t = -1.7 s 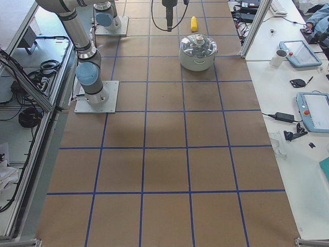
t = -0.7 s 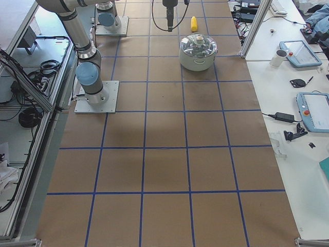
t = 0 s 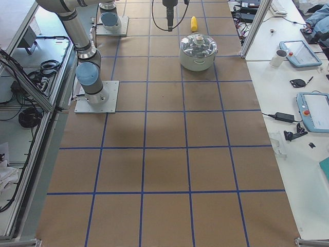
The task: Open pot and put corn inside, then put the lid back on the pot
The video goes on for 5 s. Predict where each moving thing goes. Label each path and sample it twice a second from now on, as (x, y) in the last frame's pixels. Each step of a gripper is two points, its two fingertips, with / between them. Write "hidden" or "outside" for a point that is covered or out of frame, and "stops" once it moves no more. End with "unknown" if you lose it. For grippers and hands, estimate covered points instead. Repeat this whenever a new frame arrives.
robot's left gripper: outside outside (195, 5)/(186, 8) (198, 13)/(189, 15) (200, 19)/(190, 21) (200, 21)/(190, 23) (200, 24)/(190, 25) (199, 26)/(190, 27) (197, 25)/(193, 26) (199, 20)/(194, 20) (199, 16)/(195, 17)
robot's right gripper: (170, 23)/(171, 32) (170, 23)/(171, 32) (170, 23)/(171, 32) (170, 23)/(171, 32) (178, 24)/(179, 33) (194, 28)/(195, 37) (199, 33)/(199, 42) (200, 36)/(200, 45) (200, 38)/(200, 46) stops

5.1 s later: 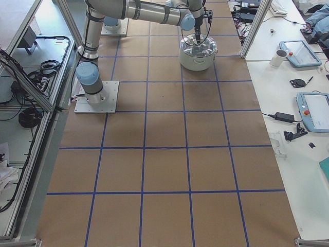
glass pot lid: (198, 45) (197, 40) (195, 34) (191, 33) (186, 35) (182, 37) (181, 38) (181, 38) (181, 38) (181, 38) (189, 37)
yellow corn cob: hidden hidden (199, 14) (199, 20) (199, 30) (199, 41) (199, 46) (200, 48) (200, 49) stops
robot's left gripper: (199, 16)/(195, 17) (199, 16)/(195, 17) (200, 16)/(196, 17) (200, 19)/(196, 20) (201, 27)/(197, 29) (201, 40)/(196, 42) (202, 45)/(197, 47) (202, 47)/(197, 49) (205, 41)/(194, 46) (204, 21)/(193, 27) (200, 1)/(192, 6)
robot's right gripper: (199, 39)/(199, 44) (200, 37)/(200, 42) (198, 29)/(198, 34) (188, 24)/(189, 30) (184, 28)/(184, 33) (184, 29)/(185, 34) (184, 30)/(185, 35) (184, 30)/(185, 36) (184, 30)/(185, 36) (184, 30)/(185, 35) (191, 30)/(192, 35)

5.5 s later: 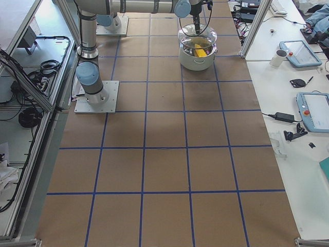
glass pot lid: (197, 35) (198, 38) (198, 41) (197, 42) (197, 43) stops
robot's left gripper: outside outside outside outside outside/(183, 1) stops
robot's right gripper: (197, 29)/(198, 34) (197, 31)/(198, 36) (198, 35)/(199, 39) (197, 37)/(197, 42) (197, 38)/(198, 42) stops

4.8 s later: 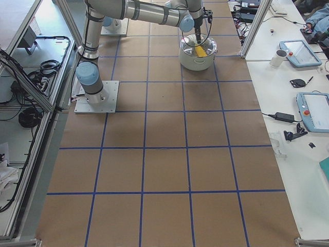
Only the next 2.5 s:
robot's right gripper: (199, 39)/(200, 44) (199, 37)/(200, 43) (192, 28)/(193, 37) (178, 28)/(179, 37) (176, 28)/(177, 37) (175, 26)/(177, 36)

